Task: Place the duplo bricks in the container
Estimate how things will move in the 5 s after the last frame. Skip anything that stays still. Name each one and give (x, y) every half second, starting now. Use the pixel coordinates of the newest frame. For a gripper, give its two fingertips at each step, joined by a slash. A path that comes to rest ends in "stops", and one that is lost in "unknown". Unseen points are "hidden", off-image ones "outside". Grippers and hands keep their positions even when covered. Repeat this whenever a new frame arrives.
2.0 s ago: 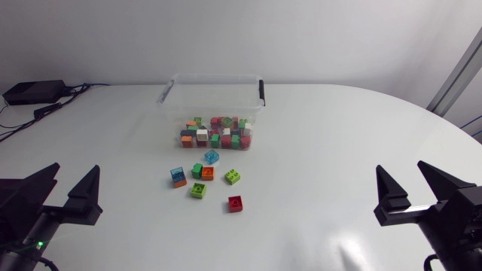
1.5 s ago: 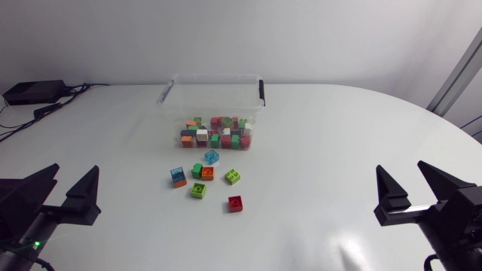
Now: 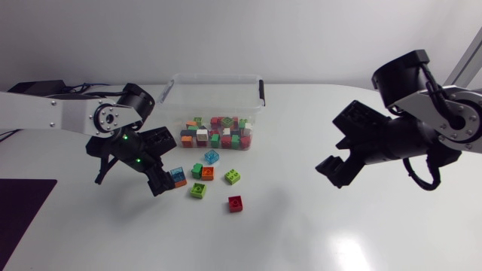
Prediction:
blue and orange stacked brick: (178, 177) (178, 177) (178, 177) (172, 150) (170, 109) (175, 78) (196, 101) (207, 124) stops
red brick: (235, 203) (235, 203) (235, 203) (235, 203) (237, 205) (239, 180) (241, 144) (234, 92) (225, 62) (232, 100) (237, 129)
robot's left gripper: (162, 169)/(174, 192) (175, 173)/(180, 193) (179, 178)/(181, 186) (177, 157)/(179, 166) (167, 107)/(170, 116) (177, 79)/(182, 85) (191, 69)/(199, 74) (176, 60)/(194, 72) (165, 116)/(175, 143) (175, 155)/(177, 186) (191, 175)/(186, 209)
robot's right gripper: (314, 176)/(335, 152) (279, 205)/(288, 175) (256, 211)/(260, 181) (240, 220)/(240, 192) (236, 218)/(235, 204) (243, 200)/(243, 190) (241, 160)/(243, 151) (232, 104)/(236, 95) (219, 62)/(226, 55) (221, 78)/(233, 68) (225, 87)/(245, 68)

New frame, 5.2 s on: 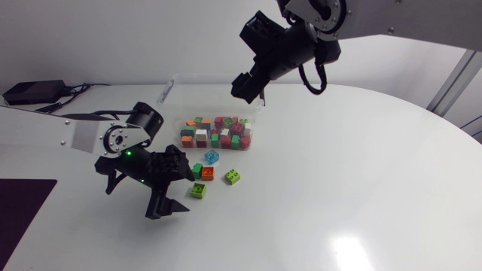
lime green brick: (198, 190) (198, 193) (197, 195) (189, 189) (178, 155) (170, 109) (173, 81) (184, 66) (198, 115) (200, 120) (200, 119)
lime green brick: (233, 176) (233, 176) (233, 176) hidden hidden hidden hidden hidden (239, 85) (232, 83) (225, 89)
robot's left gripper: (194, 184)/(187, 216) (202, 179)/(194, 206) (201, 195)/(196, 207) (193, 196)/(189, 205) (181, 156)/(179, 168) (175, 115)/(177, 126) (175, 69)/(181, 77) (186, 64)/(193, 70) (167, 68)/(186, 83) (167, 104)/(178, 130) (179, 136)/(181, 167)
robot's right gripper: (230, 101)/(250, 79) (238, 149)/(255, 125) (231, 169)/(247, 144) (223, 191)/(240, 170) (228, 189)/(244, 174) (228, 186)/(239, 175) (235, 176)/(242, 170) (237, 147)/(244, 140) (234, 100)/(243, 94) (227, 80)/(236, 75) (221, 83)/(230, 79)

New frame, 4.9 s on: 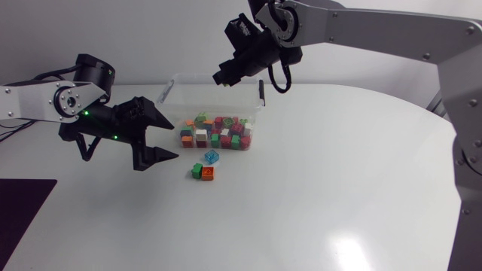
lime green brick: (225, 81) (227, 123) (196, 132) stops
green brick: (197, 171) (197, 171) (197, 171) (197, 172) (192, 174) (179, 152) (166, 129) (160, 97) (176, 74) (193, 104) (197, 126)
orange brick: (208, 173) (208, 173) (208, 173) (208, 173) (208, 173) (208, 173) (208, 173) (211, 177) (221, 167) (231, 135) (231, 97)
robot's left gripper: (175, 131)/(179, 161) (192, 158)/(190, 187) (202, 160)/(198, 187) (201, 170)/(198, 187) (194, 179)/(192, 188) (181, 149)/(179, 159) (167, 126)/(167, 137) (164, 101)/(166, 111) (181, 68)/(186, 75) (187, 73)/(202, 87) (162, 86)/(182, 104)
robot's right gripper: (221, 84)/(229, 80) (216, 83)/(234, 75) (223, 108)/(244, 95) (220, 154)/(234, 132) (215, 190)/(222, 164) (211, 191)/(217, 168) (206, 189)/(210, 169) (208, 187)/(210, 179) (218, 178)/(220, 169) (231, 149)/(235, 140) (226, 100)/(231, 93)

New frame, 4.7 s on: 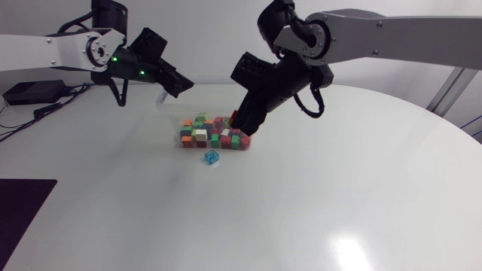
orange brick: (235, 119) (229, 82) (224, 73) (216, 107) (211, 133) (211, 133) (211, 133) (211, 133) (211, 133) (210, 137) (210, 139)
translucent blue brick: (212, 157) (212, 157) (212, 157) (212, 157) (212, 157) (214, 158) (203, 134) (195, 89) (198, 80) (204, 111) (206, 127)
robot's left gripper: (176, 73)/(194, 88) (164, 108)/(183, 125) (184, 138)/(199, 156) (196, 152)/(210, 170) (204, 153)/(218, 169) (212, 159)/(219, 166) (204, 146)/(210, 152) (192, 92)/(199, 98) (197, 70)/(205, 74) (185, 75)/(206, 87) (134, 55)/(165, 73)
robot's right gripper: (232, 130)/(236, 122) (225, 92)/(231, 86) (220, 79)/(227, 74) (214, 83)/(233, 72) (235, 83)/(258, 69) (257, 95)/(281, 79) (277, 104)/(302, 87) (288, 115)/(314, 96) (295, 123)/(323, 103) (306, 121)/(340, 100) (336, 127)/(376, 106)

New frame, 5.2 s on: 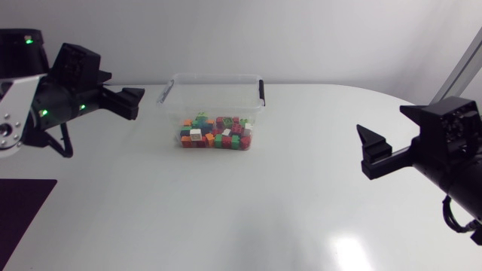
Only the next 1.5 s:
robot's left gripper: (114, 79)/(148, 96) (71, 121)/(114, 136) (63, 147)/(106, 157) (64, 167)/(105, 170)
robot's right gripper: (352, 132)/(396, 113) (383, 156)/(435, 141) (381, 165)/(430, 157) (375, 170)/(417, 169)

